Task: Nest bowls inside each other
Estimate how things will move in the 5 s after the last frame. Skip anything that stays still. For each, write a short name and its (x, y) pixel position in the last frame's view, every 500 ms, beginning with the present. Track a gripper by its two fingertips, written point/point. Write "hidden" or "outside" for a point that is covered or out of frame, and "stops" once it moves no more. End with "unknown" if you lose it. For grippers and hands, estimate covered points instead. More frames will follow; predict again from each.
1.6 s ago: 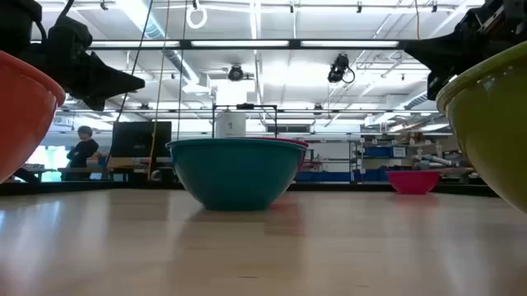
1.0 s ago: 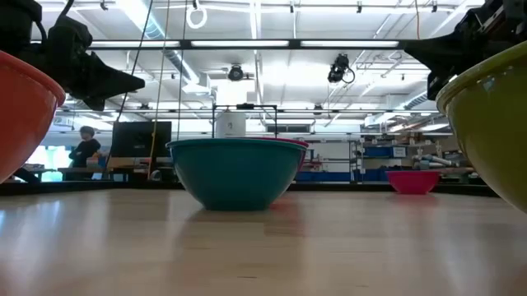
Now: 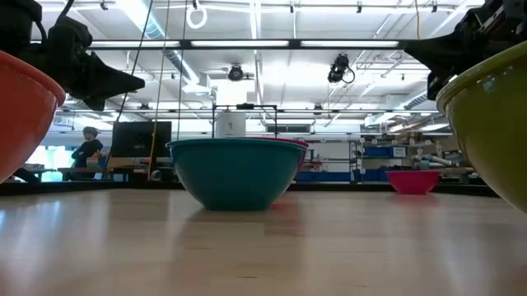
orange bowl: (21, 113) (21, 113) (21, 113) (21, 113) (21, 113) (21, 113) (21, 113) (27, 116) (40, 122) (151, 90) (260, 147)
robot's left gripper: (143, 83)/(143, 83) (143, 83)/(143, 83) (136, 47)/(136, 47) (140, 51)/(140, 51) (137, 60)/(137, 59) (71, 76)/(67, 66) (32, 90)/(9, 48) (38, 92)/(19, 54) (42, 94)/(25, 57) outside (137, 24)/(141, 9)
robot's right gripper: (404, 50)/(404, 51) (404, 50)/(404, 51) (403, 48)/(403, 49) (402, 47)/(402, 48) (371, 48)/(371, 49) (216, 45)/(217, 49) (82, 66)/(106, 94) (41, 107)/(79, 139) (80, 133)/(83, 136) (212, 72)/(214, 73) (280, 129)/(281, 130)

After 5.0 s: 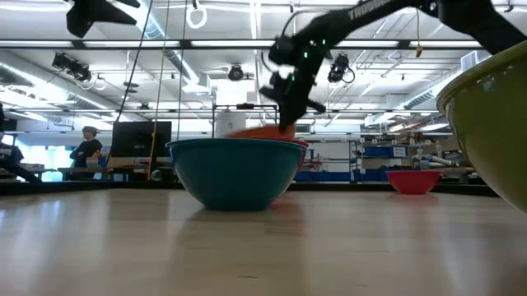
lime green bowl: (496, 123) (496, 123) (496, 123) (496, 123) (496, 123) (415, 96) (302, 78) hidden hidden hidden hidden
robot's left gripper: (137, 24)/(141, 9) (145, 63)/(151, 51) (153, 82)/(159, 71) (181, 85)/(181, 72) (190, 87)/(189, 73) (188, 86)/(186, 71) (194, 85)/(198, 69) (196, 92)/(205, 76) (195, 94)/(205, 78) (193, 95)/(203, 79) (189, 104)/(198, 89)
robot's right gripper: (280, 129)/(281, 130) (285, 141)/(294, 143) (317, 98)/(326, 101) (448, 88)/(440, 100) outside/(524, 149) (451, 142)/(450, 144) (317, 91)/(319, 92) (287, 140)/(289, 141) (276, 133)/(288, 141) (300, 121)/(314, 127) (292, 115)/(305, 123)

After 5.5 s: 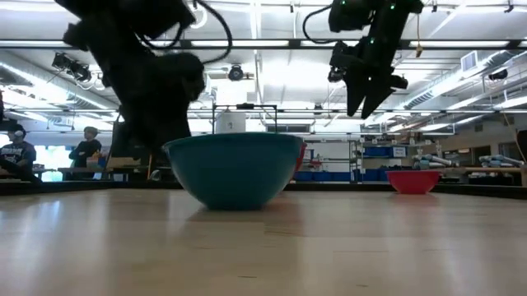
teal bowl: (234, 169) (210, 162) (260, 90) hidden hidden hidden hidden hidden hidden hidden hidden
small pink bowl: (413, 182) (413, 182) (413, 182) (413, 182) (413, 182) (414, 182) (392, 154) (315, 149) (253, 145) hidden hidden
robot's left gripper: (185, 169)/(195, 161) (208, 154)/(208, 154) (243, 93)/(243, 92) (246, 141)/(247, 141) (236, 143)/(247, 140) (231, 90)/(241, 84) (201, 132)/(212, 128) (182, 122)/(194, 116) (172, 121)/(183, 116) (172, 89)/(183, 80) outside
robot's right gripper: (350, 116)/(364, 119) (375, 104)/(389, 107) (394, 79)/(409, 83) (396, 93)/(410, 92) (385, 135)/(397, 133) (393, 181)/(403, 177) (374, 155)/(375, 155) (280, 110)/(281, 110) (246, 137)/(249, 138) (254, 103)/(267, 111) (271, 1)/(274, 9)

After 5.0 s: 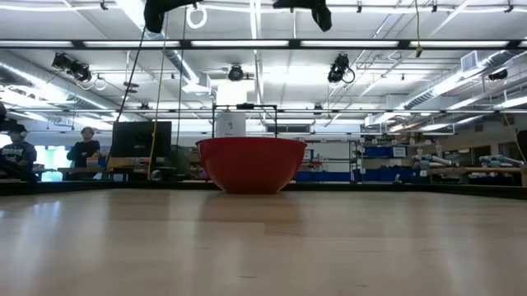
robot's left gripper: outside (175, 2)/outside (135, 14)/(135, 14) (139, 42)/(139, 42) (139, 67)/(139, 67) (139, 72)/(139, 72) (137, 63)/(137, 63) (132, 68)/(132, 68) (131, 73)/(131, 73) stops
robot's right gripper: (271, 1)/(274, 9) outside outside outside (404, 19)/(404, 19) (404, 47)/(403, 47) (404, 44)/(404, 45) (404, 45)/(404, 45) (402, 51)/(402, 52) stops

